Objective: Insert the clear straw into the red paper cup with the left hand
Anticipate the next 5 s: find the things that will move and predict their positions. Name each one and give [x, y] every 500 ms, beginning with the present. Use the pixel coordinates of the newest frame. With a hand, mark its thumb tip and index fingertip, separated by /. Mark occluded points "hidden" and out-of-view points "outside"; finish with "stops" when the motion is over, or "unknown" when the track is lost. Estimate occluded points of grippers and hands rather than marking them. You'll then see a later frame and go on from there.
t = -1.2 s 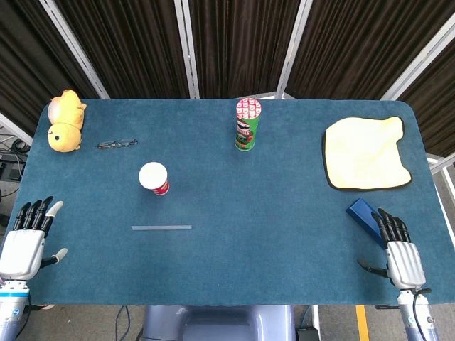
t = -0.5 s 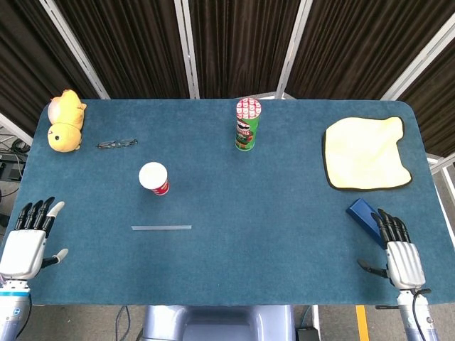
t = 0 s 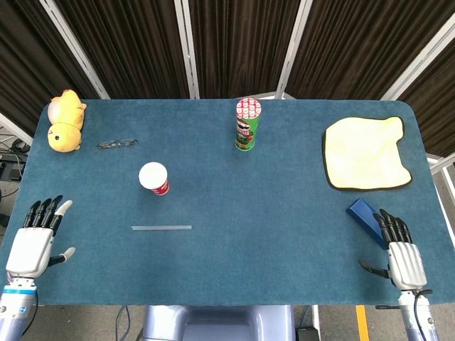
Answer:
clear straw: [161, 227] [161, 227] [161, 227] [161, 227] [161, 227] [161, 227] [161, 228] [166, 224] [176, 208] [167, 180] [146, 159]
left robot hand: [73, 249]/[70, 202] [97, 244]/[101, 208] [129, 238]/[132, 220] [154, 234]/[157, 221] [165, 232]/[168, 223] [166, 231]/[168, 225] [166, 232]/[168, 226] [171, 228]/[173, 222] [183, 212]/[185, 205] [175, 181]/[174, 173] [150, 159]/[148, 152]

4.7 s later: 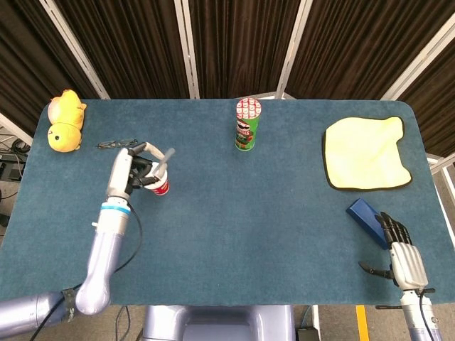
clear straw: [159, 166] [137, 154] [139, 154] [149, 156] [149, 158] [149, 161] [150, 163] [150, 167] [149, 169] [150, 175] [148, 175]
left robot hand: [165, 166]/[163, 158] [141, 154]/[139, 148] [141, 154]/[139, 148] [151, 156]/[149, 148] [151, 157]/[149, 150] [153, 160]/[151, 154] [153, 162]/[152, 155] [155, 165]/[151, 154] [154, 167]/[148, 151] [141, 171]/[134, 146] [122, 190]/[114, 148]

